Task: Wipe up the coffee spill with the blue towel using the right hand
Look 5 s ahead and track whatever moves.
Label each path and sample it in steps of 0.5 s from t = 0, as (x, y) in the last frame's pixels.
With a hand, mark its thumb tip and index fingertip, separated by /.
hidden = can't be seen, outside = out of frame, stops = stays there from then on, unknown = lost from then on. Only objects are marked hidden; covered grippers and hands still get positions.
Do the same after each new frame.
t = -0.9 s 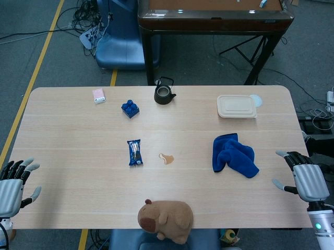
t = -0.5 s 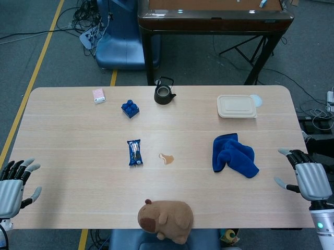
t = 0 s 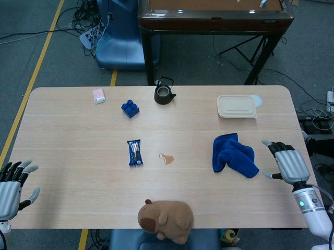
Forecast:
blue towel: (233, 155) (233, 155) (233, 155) (229, 158) (201, 140) (175, 142) (165, 154) (164, 163) (171, 158) (174, 150) (170, 152)
left robot hand: (39, 189)/(38, 167) (36, 191)/(35, 168) (36, 191)/(35, 169) (33, 192)/(32, 171) (29, 194)/(28, 173) (26, 196)/(23, 175) (26, 197)/(24, 177) (28, 197)/(26, 177) stops
right robot hand: (263, 172)/(262, 141) (248, 166)/(245, 137) (237, 159)/(235, 133) (228, 157)/(227, 143) (204, 142)/(202, 126) (174, 142)/(171, 127) (164, 158)/(159, 145) (162, 172)/(157, 158) (175, 162)/(170, 149) (180, 150)/(175, 138) (170, 157)/(164, 144)

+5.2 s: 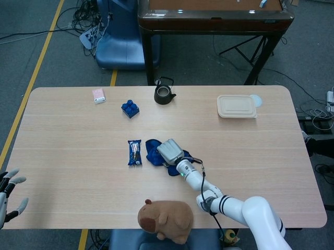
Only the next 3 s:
blue towel: (168, 157) (161, 167) (181, 146) (199, 130) (209, 133) (214, 145) (218, 148)
left robot hand: (27, 198)/(26, 178) (29, 198)/(28, 179) (30, 198)/(29, 179) (32, 198)/(31, 178) (33, 197)/(33, 177) (35, 196)/(34, 176) (35, 195)/(35, 174)
right robot hand: (163, 164)/(157, 151) (160, 176)/(153, 164) (185, 144)/(180, 131) (202, 129)/(198, 113) (214, 129)/(211, 109) (225, 137)/(221, 106) (249, 147)/(248, 113)

